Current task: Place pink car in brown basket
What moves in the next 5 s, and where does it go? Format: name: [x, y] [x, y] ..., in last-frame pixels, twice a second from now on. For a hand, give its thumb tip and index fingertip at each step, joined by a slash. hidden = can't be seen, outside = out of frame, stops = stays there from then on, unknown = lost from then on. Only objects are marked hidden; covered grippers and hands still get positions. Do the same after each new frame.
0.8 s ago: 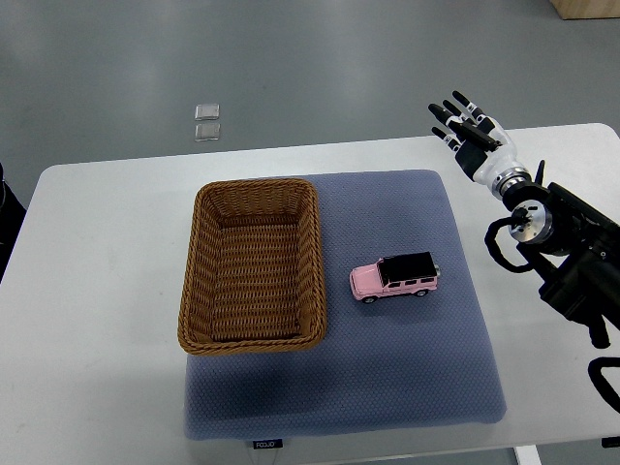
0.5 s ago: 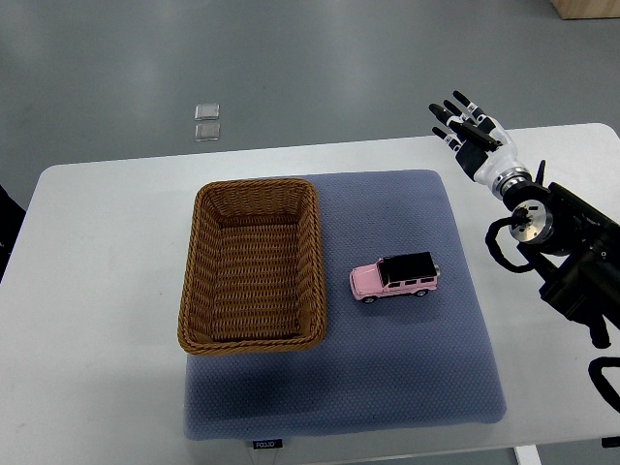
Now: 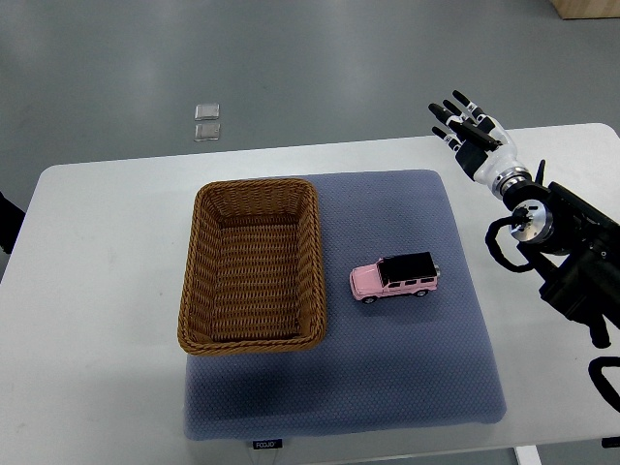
pink toy car with black roof: [394, 278] [394, 278] [394, 278] [394, 278] [394, 278] [394, 278] [395, 278] [395, 277] [384, 251] [355, 191] [290, 216]
black and white robot hand: [431, 108]/[454, 92] [431, 108]/[454, 93] [419, 125]/[435, 83] [404, 179]/[391, 113] [411, 228]/[382, 172] [418, 277]/[372, 231] [417, 287]/[373, 253] [413, 286]/[377, 259] [401, 259]/[366, 231] [376, 198]/[338, 169] [309, 221]/[272, 192]

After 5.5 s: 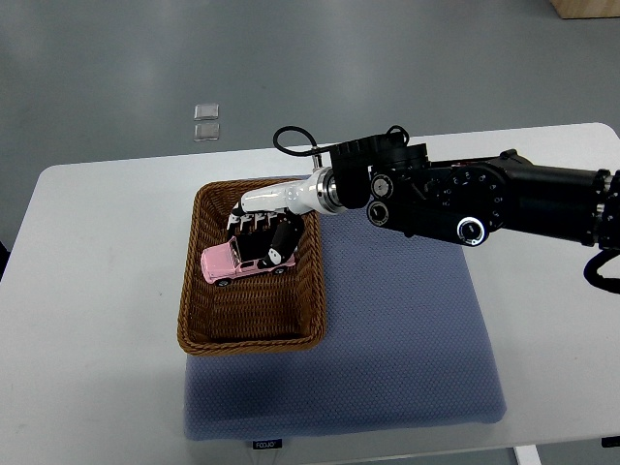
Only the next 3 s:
pink toy car with black roof: [248, 259] [255, 269] stops
black and white robot hand: [263, 264]/[230, 233] [269, 276]/[237, 246] [273, 282]/[229, 245] [272, 271]/[226, 226] [272, 163]/[256, 103] [355, 92]/[373, 54] [417, 110]/[442, 94]

